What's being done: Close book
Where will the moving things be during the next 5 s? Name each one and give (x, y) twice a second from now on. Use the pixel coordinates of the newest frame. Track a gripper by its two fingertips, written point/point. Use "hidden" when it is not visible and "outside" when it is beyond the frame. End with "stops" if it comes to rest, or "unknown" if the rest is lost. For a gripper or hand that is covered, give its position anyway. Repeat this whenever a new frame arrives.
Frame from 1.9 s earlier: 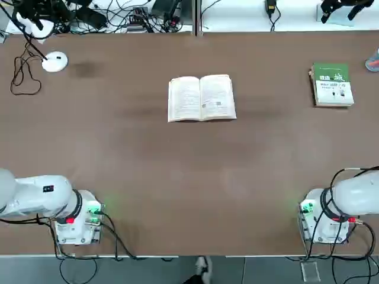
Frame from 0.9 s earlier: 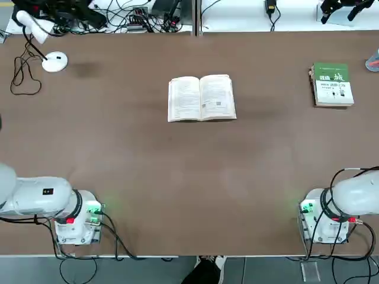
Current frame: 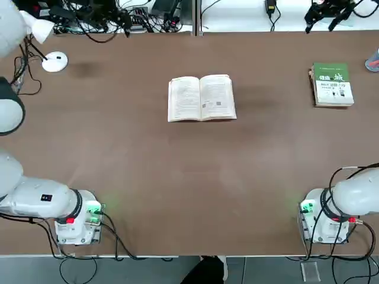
left gripper: (104, 32)/(128, 36) (125, 41)/(146, 47) (143, 50)/(162, 57) (154, 56)/(172, 63) (165, 60)/(181, 68) (173, 64)/(188, 71) (179, 65)/(193, 73) (181, 67)/(195, 74) (182, 67)/(195, 74) stops
right gripper: (307, 33)/(330, 31) (294, 41)/(308, 40) (285, 47)/(289, 48) (273, 54)/(275, 56) (260, 62)/(263, 63) (251, 68)/(254, 70) (243, 71)/(245, 73) (233, 76)/(235, 78) (232, 80)/(233, 82) (230, 85)/(232, 87) (229, 88)/(231, 90)

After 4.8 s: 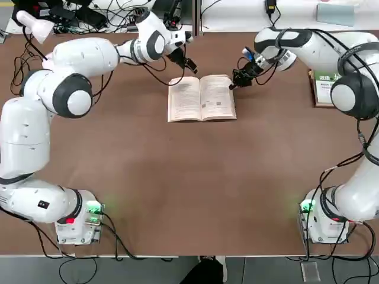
left gripper: (183, 68)/(196, 73) (184, 73)/(196, 76) (184, 75)/(196, 77) (182, 76)/(195, 77) (180, 71)/(193, 70) (180, 68)/(193, 67) (181, 69)/(194, 67) (183, 69)/(195, 67) (183, 72)/(195, 69) stops

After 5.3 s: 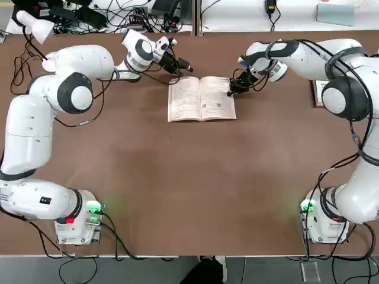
left gripper: (181, 75)/(192, 71) (181, 77)/(192, 73) (181, 78)/(192, 76) (181, 80)/(193, 78) (182, 81)/(193, 80) (182, 82)/(192, 80) (179, 81)/(191, 80) (178, 81)/(191, 79) (177, 80)/(190, 78) (175, 80)/(189, 76) (174, 79)/(187, 74)

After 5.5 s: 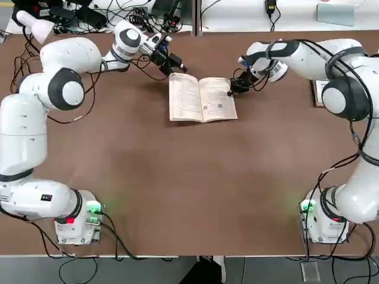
white paperback book: (203, 99) (204, 97) (205, 96) (208, 96) (210, 96) (213, 95) (215, 96) (216, 96) stops
left gripper: (172, 78)/(186, 72) (175, 76)/(190, 69) (178, 75)/(194, 68) (183, 76)/(198, 67) (188, 77)/(202, 67) (194, 78)/(206, 67) (196, 78)/(209, 66) (196, 76)/(208, 63) (196, 73)/(208, 60) (189, 68)/(203, 59) (181, 63)/(197, 58)
right gripper: (227, 94)/(229, 96) (227, 94)/(229, 96) (227, 94)/(229, 96) (227, 94)/(229, 96) (227, 94)/(229, 96) (227, 94)/(229, 96) (228, 93)/(230, 95) (230, 91)/(232, 93) (232, 89)/(234, 91) (238, 83)/(241, 85) (246, 76)/(249, 79)

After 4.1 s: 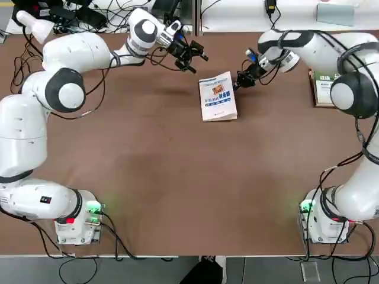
left gripper: (195, 73)/(208, 60) (187, 67)/(202, 59) (179, 62)/(195, 57) (168, 48)/(185, 48) (158, 38)/(176, 39) (142, 35)/(163, 36) (128, 32)/(149, 33) (115, 32)/(137, 34) (102, 33)/(124, 35) (92, 34)/(115, 35) (82, 34)/(107, 35)
right gripper: (233, 89)/(235, 91) (240, 82)/(243, 84) (247, 75)/(250, 78) (257, 68)/(267, 71) (271, 62)/(286, 62) (285, 55)/(301, 52) (296, 47)/(312, 43) (304, 36)/(324, 33) (313, 24)/(336, 23) (321, 19)/(347, 18) (330, 16)/(357, 15)

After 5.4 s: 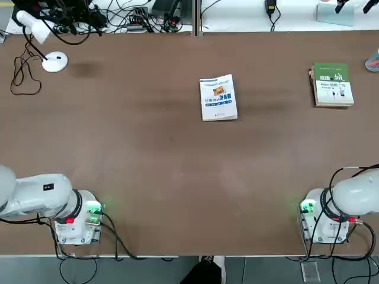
left gripper: (75, 34)/(101, 35) (65, 33)/(91, 33) (55, 33)/(82, 33) (46, 32)/(74, 33) (42, 30)/(69, 31) (40, 30)/(67, 31) (40, 28)/(66, 30) (39, 27)/(66, 28) stops
right gripper: (337, 13)/(365, 13) (338, 14)/(366, 13) (335, 16)/(364, 15) (333, 17)/(362, 17) (332, 17)/(361, 17) (331, 16)/(360, 17) (329, 14)/(357, 14) stops

